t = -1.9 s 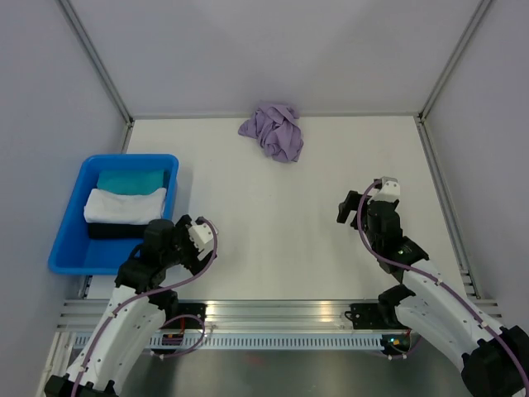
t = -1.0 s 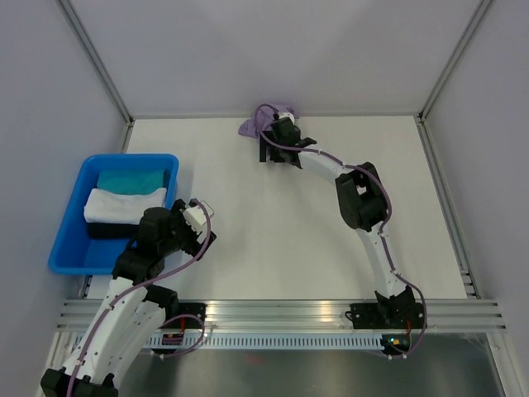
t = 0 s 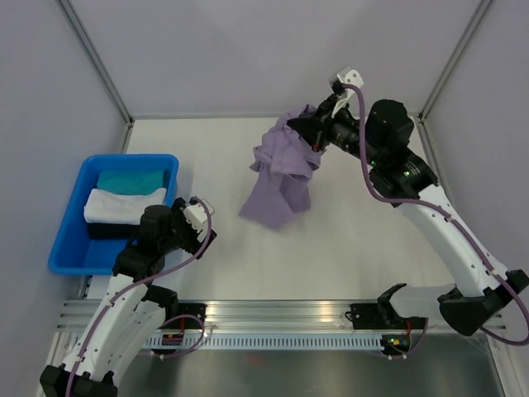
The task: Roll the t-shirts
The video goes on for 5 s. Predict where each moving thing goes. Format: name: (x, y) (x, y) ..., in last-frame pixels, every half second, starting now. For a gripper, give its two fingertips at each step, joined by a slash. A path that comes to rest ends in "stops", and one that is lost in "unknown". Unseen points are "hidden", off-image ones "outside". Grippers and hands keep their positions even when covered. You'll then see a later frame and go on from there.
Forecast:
purple t-shirt: (282, 168) (278, 209) (277, 226) (279, 224) (284, 219) (290, 215) (293, 215) (293, 216) (293, 218) (305, 218) (309, 218)
robot's left gripper: (193, 217)/(213, 238) (192, 217)/(212, 237) (197, 220)/(214, 241) (224, 227)/(234, 251) (231, 244)/(231, 244) (229, 247)/(229, 247) (237, 262)/(237, 262) (238, 256)/(238, 269) (232, 247)/(233, 262) (252, 215)/(256, 228) (279, 201)/(282, 207)
robot's right gripper: (290, 120)/(290, 120) (265, 149)/(285, 142) (306, 212)/(324, 209) (306, 238)/(318, 236) (308, 230)/(308, 230) (325, 140)/(325, 140) (319, 169)/(337, 169) (296, 252)/(313, 249) (284, 263)/(284, 263) (334, 232)/(334, 232) (345, 234)/(345, 234)

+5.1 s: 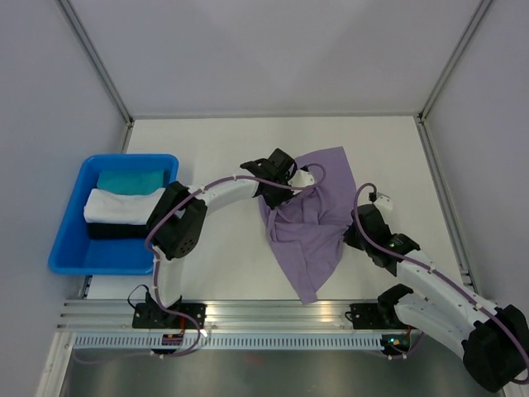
purple t-shirt: (309, 218) (306, 221) (302, 223) (299, 225) (299, 225) (298, 226) (298, 167) (301, 189) (300, 203) stops
robot's left gripper: (280, 204)/(280, 204) (235, 154)/(235, 154) (212, 166)/(212, 166) (223, 234)/(229, 250) (219, 242)/(225, 257) (221, 235)/(221, 235) (194, 124)/(194, 124) (197, 179)/(197, 179) (204, 215)/(204, 215) stops
robot's right gripper: (347, 233)/(347, 233) (356, 148)/(356, 148) (357, 124)/(357, 124) (339, 171)/(339, 171) (336, 179)/(336, 179) (349, 170)/(349, 170) (382, 76)/(382, 76) (388, 154)/(388, 154) (350, 190)/(363, 193) (354, 212)/(375, 220) (357, 227)/(357, 227)

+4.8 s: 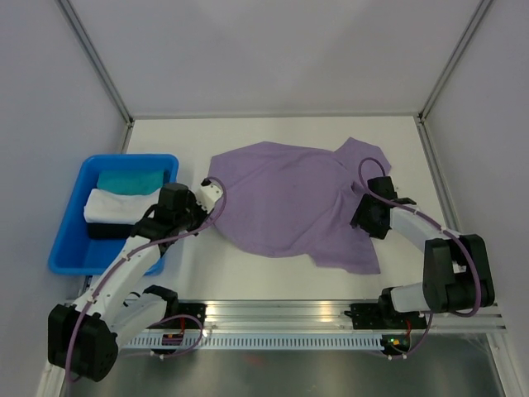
purple t-shirt: (301, 203) (298, 200) (299, 197) (286, 131) (335, 94) (322, 134) (307, 177) (300, 196) stops
robot's left gripper: (204, 216)/(204, 216) (197, 216)/(197, 216) (180, 164)/(180, 164) (185, 73)/(185, 73) (187, 86)/(187, 86) (202, 201)/(202, 201) (196, 233)/(196, 233) (198, 222)/(200, 225) (194, 205)/(202, 218) (203, 223)/(205, 229) (203, 217)/(205, 227)
robot's right gripper: (354, 227)/(369, 234) (362, 216)/(362, 216) (407, 151)/(407, 151) (393, 40)/(393, 40) (444, 54)/(444, 54) (389, 206)/(389, 206) (382, 230)/(382, 230) (385, 216)/(385, 216) (385, 213)/(385, 213) stops

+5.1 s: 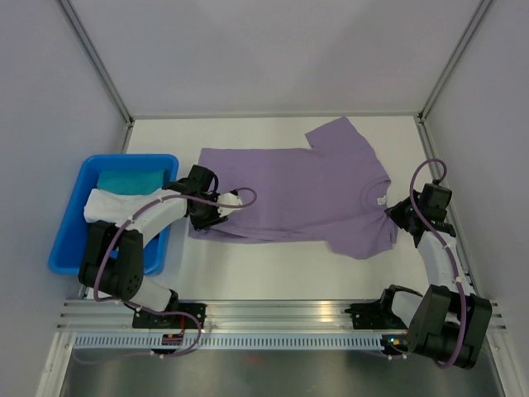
robot's left gripper: (205, 218)/(208, 228) (209, 216)/(210, 218) (202, 217)/(202, 217) (200, 216)/(200, 216) (204, 203)/(204, 203) (204, 203)/(204, 203) (205, 203)/(205, 203) (205, 203)/(205, 203) (204, 203)/(204, 203) (204, 202)/(204, 202) (206, 197)/(206, 197)
robot's right gripper: (387, 210)/(387, 210) (387, 211)/(387, 211) (388, 211)/(388, 211) (389, 199)/(389, 199) (385, 192)/(385, 192) (382, 186)/(392, 195) (385, 207)/(391, 212) (381, 213)/(382, 214) (383, 209)/(383, 209) (386, 194)/(386, 194) (384, 180)/(384, 180)

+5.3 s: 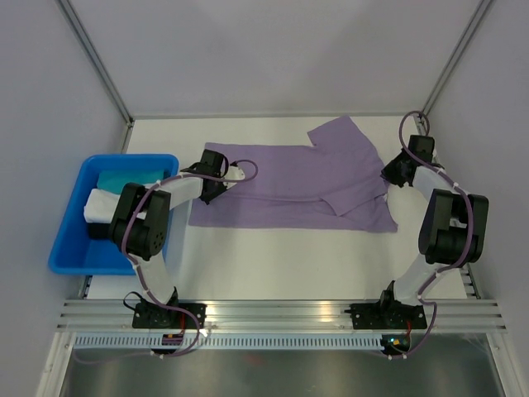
purple t-shirt: (301, 183) (301, 182) (301, 182) (301, 182) (301, 184) (301, 196) (301, 210) (301, 221) stops
robot's left gripper: (206, 195)/(206, 195) (205, 192)/(206, 193) (201, 188)/(206, 194) (202, 220)/(206, 230) (202, 215)/(202, 215) (200, 238)/(200, 238) (197, 261)/(197, 261) (189, 269)/(191, 279) (213, 188)/(220, 198) (195, 182)/(205, 190) (196, 187)/(205, 194)
robot's right gripper: (383, 175)/(383, 175) (380, 175)/(380, 175) (382, 165)/(391, 173) (386, 219)/(397, 229) (393, 229)/(393, 229) (403, 231)/(403, 231) (408, 238)/(408, 238) (411, 233)/(422, 253) (401, 164)/(414, 175) (356, 146)/(371, 150) (347, 161)/(360, 162)

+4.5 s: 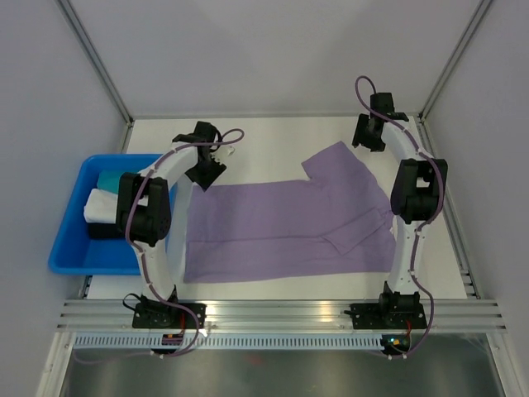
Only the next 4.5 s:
purple t-shirt: (300, 224) (300, 224) (300, 224) (299, 225) (297, 227) (296, 233) (296, 240) stops
robot's left gripper: (195, 182)/(205, 190) (196, 187)/(205, 194) (198, 179)/(208, 185) (199, 184)/(207, 188) (206, 194)/(206, 194) (201, 198)/(201, 198) (198, 212)/(198, 212) (196, 220)/(196, 220) (193, 229)/(194, 232) (196, 222)/(197, 225)
robot's right gripper: (356, 146)/(371, 150) (347, 161)/(360, 162) (353, 165)/(353, 165) (356, 167)/(356, 167) (360, 170)/(360, 170) (373, 182)/(373, 182) (381, 209)/(381, 209) (381, 219)/(381, 219) (378, 218)/(390, 223) (352, 192)/(366, 195)

